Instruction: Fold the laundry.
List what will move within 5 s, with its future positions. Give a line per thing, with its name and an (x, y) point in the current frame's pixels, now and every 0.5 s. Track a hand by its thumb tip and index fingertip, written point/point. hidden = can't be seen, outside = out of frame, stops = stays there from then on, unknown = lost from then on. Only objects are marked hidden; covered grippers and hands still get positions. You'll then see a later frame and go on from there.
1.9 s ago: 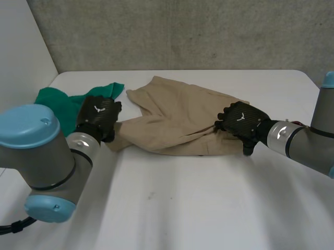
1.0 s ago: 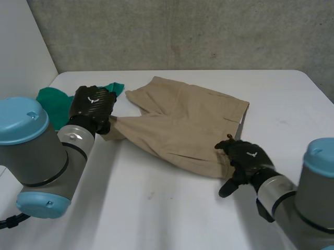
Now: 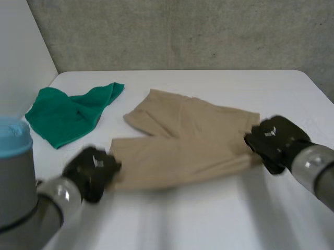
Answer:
khaki shorts: (185, 142) (184, 168) (177, 179) (177, 179) (177, 179) (178, 175) (179, 172) (186, 166) (190, 157) (194, 147) (197, 137)
left robot hand: (107, 185)/(118, 169) (111, 180)/(140, 134) (135, 135)/(147, 117) (129, 136)/(138, 122) (120, 149)/(128, 134) (109, 180)/(121, 146) (110, 237)/(129, 199) (124, 200)/(137, 175) (132, 178)/(143, 148) (138, 166)/(148, 127) (143, 154)/(154, 105)
right robot hand: (262, 161)/(248, 145) (260, 188)/(244, 171) (259, 198)/(245, 182) (259, 198)/(245, 182) (260, 196)/(245, 181) (260, 187)/(249, 172) (262, 182)/(253, 167) (262, 178)/(254, 162) (260, 177)/(252, 156) (258, 175)/(251, 150) (256, 174)/(249, 143)

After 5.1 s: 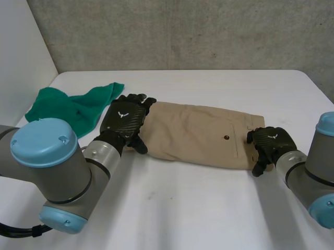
khaki shorts: (197, 135) (205, 136) (224, 140) (198, 148) (199, 150) (199, 152) (198, 151) (209, 142) (238, 120) (272, 101) (306, 103)
left robot hand: (145, 152)/(155, 101) (143, 151)/(153, 99) (142, 138)/(152, 84) (151, 105)/(159, 50) (185, 151)/(197, 108) (176, 153)/(192, 107) (172, 137)/(204, 79) (172, 150)/(208, 91) (171, 151)/(207, 93) (172, 153)/(206, 96) (166, 144)/(197, 87)
right robot hand: (256, 174)/(249, 142) (279, 149)/(276, 138) (240, 124)/(223, 106) (217, 137)/(202, 90) (230, 150)/(219, 111) (232, 161)/(222, 124) (233, 166)/(232, 124) (235, 166)/(235, 131) (263, 129)/(264, 106) (284, 99)/(287, 86) outside

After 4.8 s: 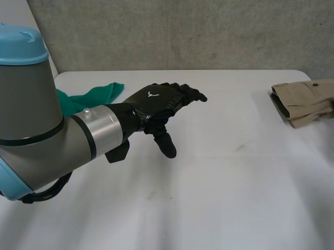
green towel: (69, 113) (69, 113) (69, 113) (69, 113) (111, 118) (171, 144) (198, 166) (199, 166) (196, 151) (175, 144) (170, 140)
left robot hand: (173, 156)/(206, 100) (155, 127)/(183, 67) (75, 103)/(89, 57) (80, 120)/(89, 97) (133, 119)/(142, 101) (194, 137)/(209, 100) (148, 149)/(166, 101) (129, 152)/(138, 134) (126, 102)/(133, 88) (127, 74)/(136, 56) (128, 61)/(137, 43)
right robot hand: outside (331, 66)/(328, 21) (204, 145)/(180, 103) (202, 212)/(174, 168) (229, 174)/(208, 128) (254, 141)/(240, 93) (260, 157)/(235, 115) (261, 172)/(232, 132) (252, 150)/(229, 110) (213, 148)/(188, 116) (164, 141)/(154, 131)

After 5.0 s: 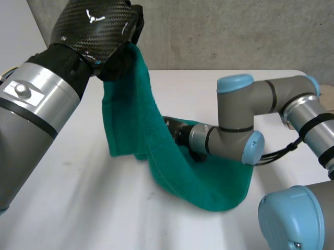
green towel: (170, 140) (180, 42) (184, 100) (187, 146) (187, 146) (186, 145) (188, 143) (181, 143) (174, 142) (170, 142) (183, 139)
left robot hand: (128, 61)/(137, 43) (95, 22)/(101, 8) (105, 84)/(113, 56) (113, 141)/(123, 104) (117, 169)/(125, 144) (113, 152)/(118, 138) (107, 128)/(113, 115) (100, 124)/(105, 110) (92, 120)/(98, 105) (86, 115)/(91, 99) (70, 108)/(76, 93)
right robot hand: (164, 141)/(154, 131) (225, 30)/(216, 13) (237, 94)/(222, 60) (247, 148)/(228, 103) (248, 164)/(231, 121) (252, 161)/(234, 121) (266, 151)/(241, 120) (259, 150)/(240, 123) (252, 149)/(238, 126) (249, 141)/(241, 131) (296, 120)/(273, 109)

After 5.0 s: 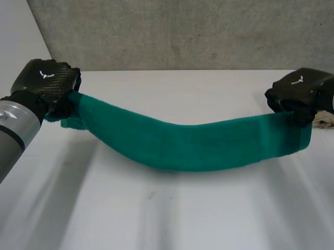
green towel: (183, 139) (179, 64) (171, 75) (164, 108) (162, 110) (164, 108) (166, 105) (160, 105) (155, 106) (160, 93) (167, 83)
left robot hand: (70, 108)/(76, 93) outside (92, 110)/(95, 97) (92, 124)/(97, 105) (85, 143)/(91, 118) (79, 137)/(84, 115) (75, 105)/(79, 92) (61, 89)/(65, 73) (47, 72)/(52, 55) (53, 48)/(57, 33) (73, 51)/(76, 41)
right robot hand: (296, 120)/(273, 109) outside (242, 115)/(232, 97) (243, 141)/(229, 109) (241, 161)/(224, 119) (239, 160)/(223, 118) (246, 144)/(233, 106) (259, 114)/(248, 86) (273, 84)/(263, 67) (272, 47)/(265, 33) (255, 49)/(248, 35)

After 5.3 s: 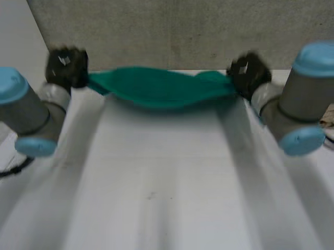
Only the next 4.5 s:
green towel: (166, 89) (177, 113) (177, 111) (172, 142) (170, 142) (173, 135) (193, 139) (212, 143) (232, 147) (194, 146)
left robot hand: (83, 83)/(87, 74) (83, 118)/(86, 109) (77, 114)/(79, 106) (56, 167)/(68, 152) (78, 122)/(83, 113) (94, 107)/(101, 80) (95, 119)/(100, 85) (96, 131)/(100, 91) (97, 144)/(99, 96) (97, 143)/(100, 95)
right robot hand: (238, 92)/(230, 79) (248, 147)/(248, 124) (252, 146)/(252, 136) (279, 161)/(264, 147) (250, 121)/(241, 109) (248, 106)/(239, 86) outside outside outside (186, 130)/(173, 112)

